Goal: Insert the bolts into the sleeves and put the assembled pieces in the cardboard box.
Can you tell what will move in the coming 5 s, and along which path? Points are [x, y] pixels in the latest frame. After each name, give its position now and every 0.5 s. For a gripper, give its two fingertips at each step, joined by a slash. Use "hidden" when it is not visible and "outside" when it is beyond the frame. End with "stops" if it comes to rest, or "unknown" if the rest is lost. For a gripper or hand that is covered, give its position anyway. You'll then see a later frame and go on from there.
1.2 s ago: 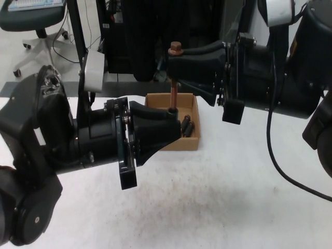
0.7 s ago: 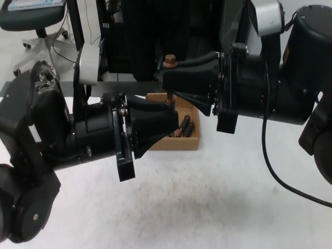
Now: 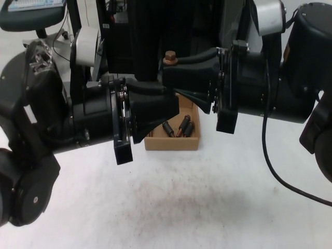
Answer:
rusty hex bolt: [170, 87] [169, 93] [169, 104] [169, 104] [160, 79] [169, 76] [169, 96] [167, 114] [174, 125] [176, 130] [176, 130]
black cylindrical sleeve: [170, 100] [169, 98] [169, 99] [169, 99] [161, 74] [170, 70] [170, 91] [169, 109] [174, 122] [176, 127] [176, 127]
left gripper: [178, 104]/[175, 96] [176, 102]/[173, 94] [177, 102]/[174, 94] [177, 103]/[174, 95] [169, 76]/[163, 70] [176, 70]/[168, 66] [174, 92]/[167, 89] [173, 107]/[164, 105] [176, 97]/[164, 96] [174, 73]/[161, 73] [170, 50]/[157, 51]
right gripper: [163, 76]/[164, 67] [160, 87]/[162, 69] [160, 77]/[162, 63] [165, 42]/[169, 31] [218, 47]/[220, 42] [234, 82]/[237, 78] [238, 80]/[241, 76] [241, 79]/[244, 76] [241, 78]/[244, 75] [254, 75]/[257, 72] [270, 72]/[273, 68]

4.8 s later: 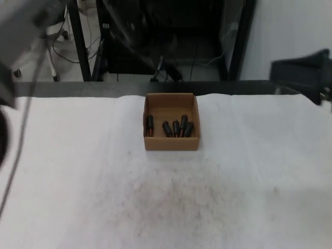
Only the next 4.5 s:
left gripper: [170, 50]/[157, 51] outside outside [24, 190]/[17, 187] [35, 209]/[29, 207] [40, 226]/[35, 224] [32, 231]/[26, 230] stops
right gripper: [270, 72]/[273, 68] outside outside outside outside outside [325, 244]/[330, 236] [327, 246]/[331, 239] [329, 246]/[331, 242] outside

